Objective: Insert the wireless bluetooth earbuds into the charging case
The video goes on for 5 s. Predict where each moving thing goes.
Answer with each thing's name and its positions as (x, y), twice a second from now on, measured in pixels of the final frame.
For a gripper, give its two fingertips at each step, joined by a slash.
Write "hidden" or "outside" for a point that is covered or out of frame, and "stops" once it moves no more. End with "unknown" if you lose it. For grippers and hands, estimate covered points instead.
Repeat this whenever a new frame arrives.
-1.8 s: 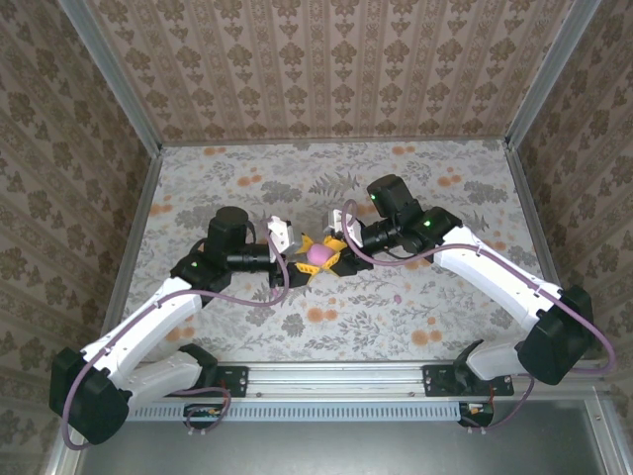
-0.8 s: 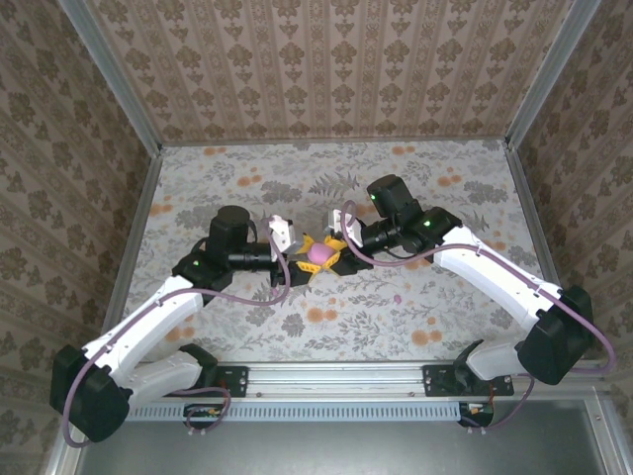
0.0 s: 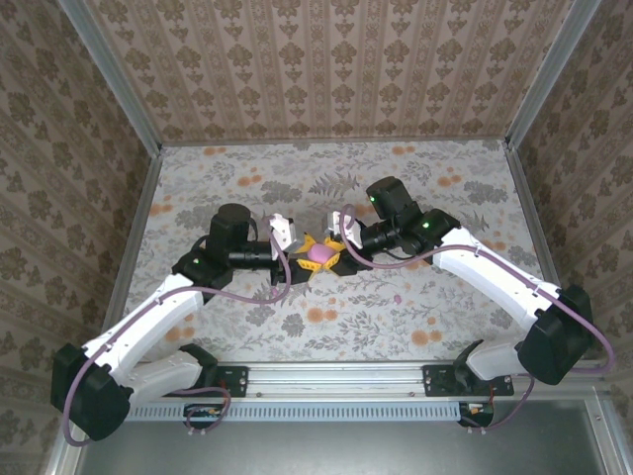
pink charging case: (320, 253) (321, 248) (323, 243) (324, 235) (327, 221) (328, 215) (327, 212) (326, 210) (325, 207) stops
robot's left gripper: (317, 248)/(321, 267) (317, 249)/(320, 265) (318, 249)/(320, 262) (317, 234)/(321, 246) (318, 219)/(323, 231) (321, 214)/(327, 226) (320, 211)/(327, 223) (321, 208)/(327, 220) (322, 204)/(332, 221) (323, 201)/(333, 219) (324, 199)/(333, 213)
robot's right gripper: (323, 266)/(323, 252) (323, 265)/(323, 251) (323, 267)/(323, 249) (332, 250)/(337, 226) (338, 194)/(348, 198) (327, 198)/(332, 209) (326, 201)/(329, 210) (324, 204)/(327, 211) (325, 202)/(326, 208) (325, 200)/(326, 206) (326, 196)/(326, 203)

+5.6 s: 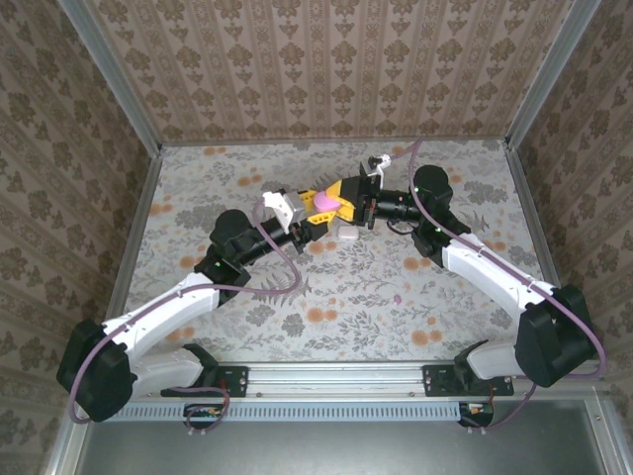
robot's right gripper: (327, 193)/(327, 203) (337, 192)/(341, 205) (348, 209)/(356, 210) (345, 216)/(353, 216) (341, 209)/(349, 210) (339, 198)/(349, 200) (342, 192)/(354, 194) (397, 213)/(409, 220) (394, 285)/(404, 292) (401, 295)/(410, 301) (397, 297)/(405, 302)

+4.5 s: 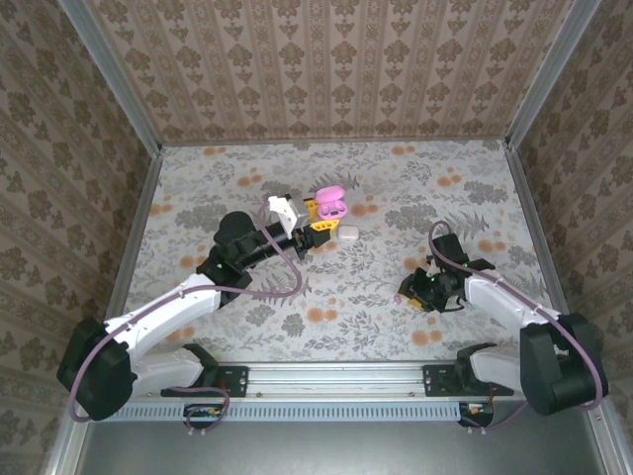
pink charging case: (331, 203) (331, 203) (331, 203) (331, 203) (331, 203) (331, 203) (331, 202) (334, 204) (339, 206) (342, 208) (344, 208)
robot's left gripper: (330, 208)/(336, 220) (330, 208)/(337, 220) (330, 208)/(337, 220) (330, 208)/(337, 220) (330, 208)/(337, 220) (330, 208)/(337, 220) (329, 208)/(336, 220) (331, 209)/(338, 219) (337, 213)/(345, 223) stops
robot's right gripper: (401, 294)/(410, 301) (397, 297)/(405, 302) (396, 298)/(403, 302) (394, 297)/(401, 302) (391, 296)/(399, 301) (388, 295)/(395, 299) (388, 278)/(394, 281) (386, 235)/(393, 237) (370, 213)/(378, 214) (358, 210)/(366, 210) (352, 208)/(360, 208)

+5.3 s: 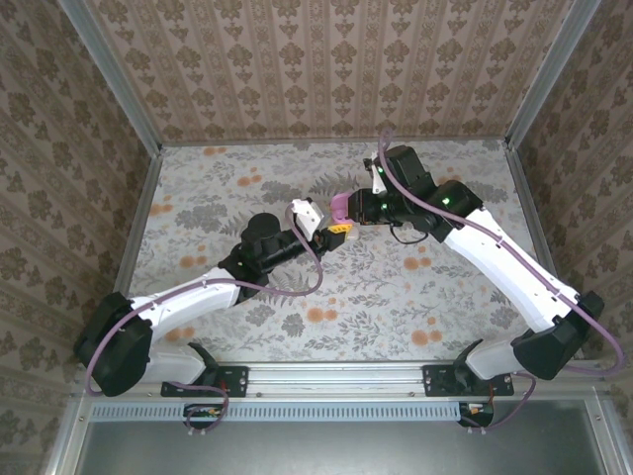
pink charging case: (344, 208) (344, 208) (344, 207) (321, 203) (298, 200) (275, 199) (261, 208) stops
pink earbud: hidden hidden hidden hidden hidden (284, 203) (270, 210) stops
robot's left gripper: (342, 214)/(349, 224) (342, 214)/(349, 224) (342, 213)/(349, 223) (339, 211)/(347, 221) (303, 201)/(312, 211) (273, 205)/(284, 214) (257, 213)/(269, 223) stops
robot's right gripper: (351, 208)/(359, 208) (349, 209)/(359, 209) (349, 208)/(360, 208) (362, 208)/(376, 208) (367, 226)/(379, 230) (312, 260)/(323, 262) (274, 275)/(284, 276) (267, 284)/(277, 283) (268, 288)/(276, 287) (273, 297)/(281, 295) (271, 290)/(280, 288)

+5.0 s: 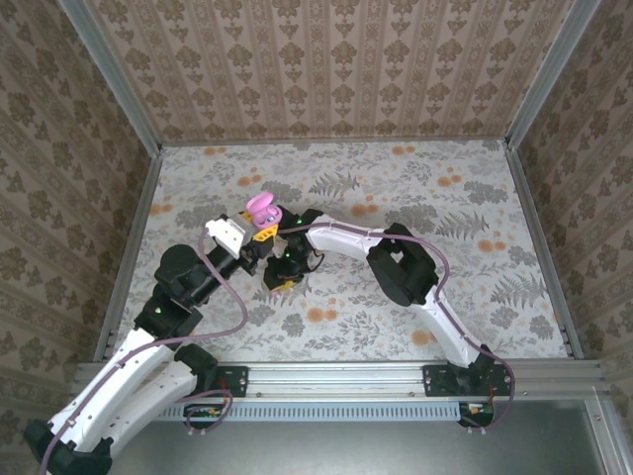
pink charging case: (264, 211) (266, 210) (267, 210) (268, 210) (269, 209) (294, 207) (322, 207) (342, 210) (345, 214) (342, 213) (338, 213)
pink earbud: (273, 213) (275, 213) (276, 213) (277, 213) (278, 212) (302, 211) (330, 211) (349, 215) (352, 220) (349, 219) (345, 218)
pink earbud: (275, 292) (275, 292) (275, 292) (275, 292) hidden hidden hidden (377, 249) hidden (384, 266) (383, 265)
robot's left gripper: (262, 215)/(273, 224) (263, 215)/(274, 224) (265, 215)/(276, 224) (265, 214)/(276, 223) (265, 214)/(277, 223) (287, 211)/(297, 220) (324, 212)/(332, 221) (337, 214)/(345, 223) (345, 224)/(352, 233) (332, 214)/(340, 223) (328, 218)/(336, 227)
robot's right gripper: (271, 290)/(280, 288) (271, 292)/(279, 290) (272, 293)/(279, 291) (270, 295)/(278, 293) (274, 294)/(280, 293) (329, 280)/(335, 281) (367, 253)/(373, 254) (374, 237)/(381, 239) (375, 217)/(381, 219) (381, 241)/(390, 243) (374, 257)/(385, 258)

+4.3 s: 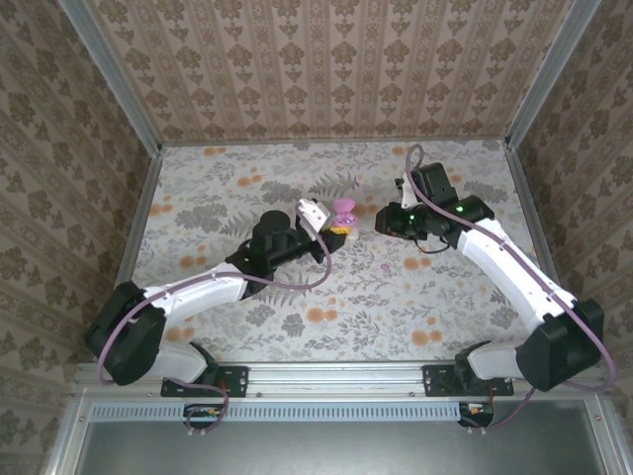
pink charging case: (344, 214) (340, 213) (335, 212) (330, 212) stops
pink earbud: (351, 220) (347, 219) (342, 218) (337, 217) stops
robot's left gripper: (340, 219)/(348, 228) (328, 218)/(336, 227) (326, 217)/(335, 226) stops
robot's right gripper: (378, 225)/(385, 227) (379, 257)/(390, 258) (374, 259)/(385, 260) (377, 263)/(387, 264) (376, 262)/(387, 262) (376, 267)/(387, 267) (377, 264)/(388, 264) (379, 263)/(388, 263) (378, 262)/(385, 262) stops

